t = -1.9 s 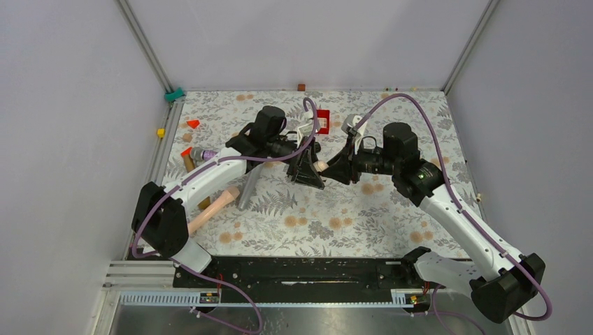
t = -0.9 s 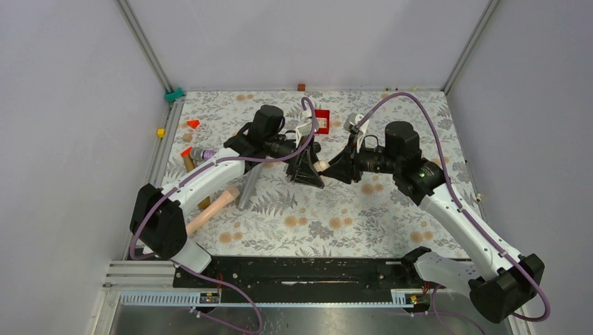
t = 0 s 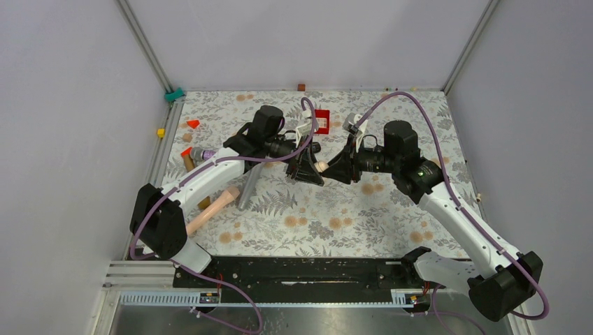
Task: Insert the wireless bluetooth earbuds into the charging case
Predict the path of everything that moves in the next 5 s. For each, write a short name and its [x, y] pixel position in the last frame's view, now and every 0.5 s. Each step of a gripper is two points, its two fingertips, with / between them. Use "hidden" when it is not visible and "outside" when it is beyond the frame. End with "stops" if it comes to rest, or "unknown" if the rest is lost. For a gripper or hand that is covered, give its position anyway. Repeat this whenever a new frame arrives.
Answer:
peach earbud charging case: [322, 167] [323, 167] [325, 168] [327, 168] [325, 167] [316, 173] [308, 180] stops
robot's left gripper: [325, 179]/[325, 183] [326, 179]/[325, 183] [326, 179]/[325, 183] [326, 180]/[325, 184] [325, 178]/[324, 182] [312, 181]/[311, 186] [305, 190]/[304, 195] stops
robot's right gripper: [322, 173]/[324, 167] [325, 175]/[330, 165] [331, 170]/[336, 160] [339, 164]/[348, 151] [352, 148]/[365, 136] [360, 148]/[381, 132] [389, 172]/[410, 166] [383, 187]/[403, 185] [379, 183]/[396, 183] [377, 176]/[393, 176] [382, 178]/[400, 178]

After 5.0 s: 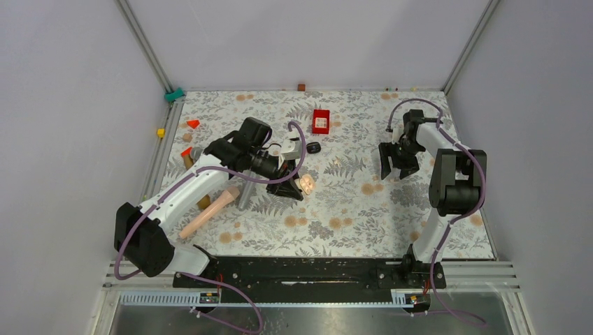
peach wireless earbud: [396, 180] [396, 180] [396, 180] [394, 179] [392, 179] [390, 179] [390, 179] [390, 179] [381, 173] [369, 165] [360, 162]
robot's right gripper: [382, 178]/[400, 178] [380, 181]/[397, 181] [380, 182]/[396, 182] [380, 181]/[397, 181] [379, 180]/[393, 181] [382, 180]/[393, 180] [385, 182]/[395, 177] [387, 182]/[391, 178] [383, 179]/[386, 177] [361, 160]/[365, 161] [356, 161]/[366, 163]

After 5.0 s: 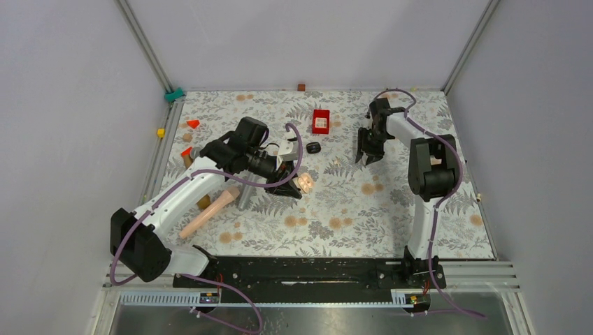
robot's right gripper: [356, 161]/[366, 163] [367, 151]/[375, 151] [354, 165]/[360, 157] [364, 150]/[368, 140] [367, 152]/[370, 143] [361, 156]/[364, 148] [355, 158]/[357, 150] [348, 146]/[351, 139] [349, 160]/[354, 153] stops

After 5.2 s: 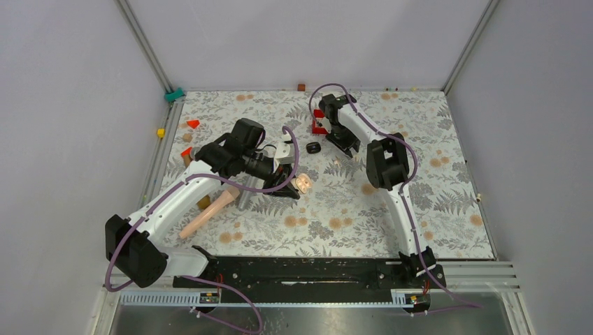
robot's right gripper: [352, 157]/[357, 152] [353, 156]/[357, 153] [353, 157]/[356, 154] [355, 164]/[358, 161] [353, 175]/[355, 171] [344, 176]/[350, 170] [342, 182]/[351, 176] [347, 179]/[358, 175] [350, 173]/[363, 170] [351, 166]/[364, 165] [354, 166]/[366, 165]

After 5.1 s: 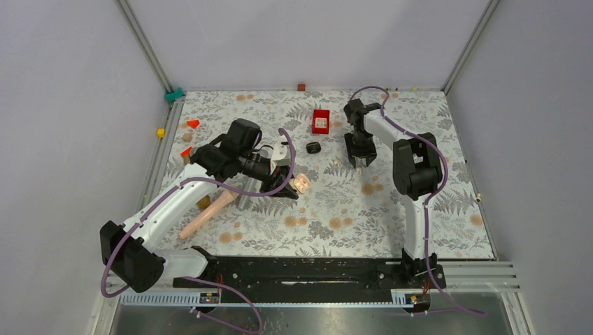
robot's right gripper: [355, 167]/[367, 165] [352, 170]/[363, 167] [352, 171]/[363, 168] [343, 175]/[356, 172] [342, 170]/[351, 168] [343, 172]/[352, 170] [345, 169]/[355, 166] [344, 175]/[352, 170] stops

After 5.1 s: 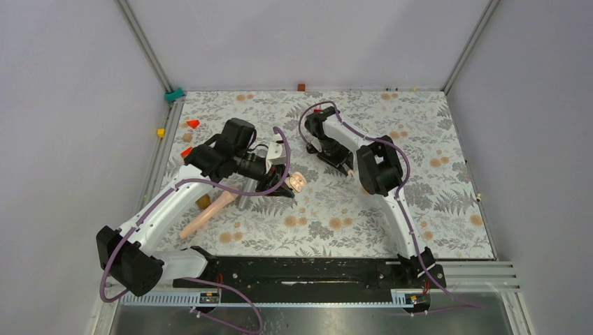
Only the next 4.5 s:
peach earbud charging case: [296, 181] [296, 181] [296, 181] [296, 181] [298, 179] [309, 171] [317, 168] [321, 169] [319, 178] [320, 190]
peach wireless earbud: [350, 173] [350, 173] [350, 174] [348, 174] [347, 172] hidden hidden [322, 173] [323, 178] [322, 182]
robot's left gripper: [296, 188]/[295, 195] [296, 188]/[295, 194] [296, 188]/[295, 194] [296, 188]/[295, 194] [298, 187]/[297, 193] [309, 179]/[308, 184] [321, 182]/[320, 186] [327, 182]/[325, 184] [323, 190]/[320, 193] [323, 203]/[320, 207]
robot's right gripper: [347, 175]/[352, 170] [347, 175]/[350, 171] [346, 176]/[350, 171] [347, 177]/[350, 173] [337, 160]/[341, 157] [333, 143]/[336, 139] [328, 160]/[329, 155] [321, 171]/[322, 166] [323, 176]/[323, 171] [322, 180]/[321, 175]

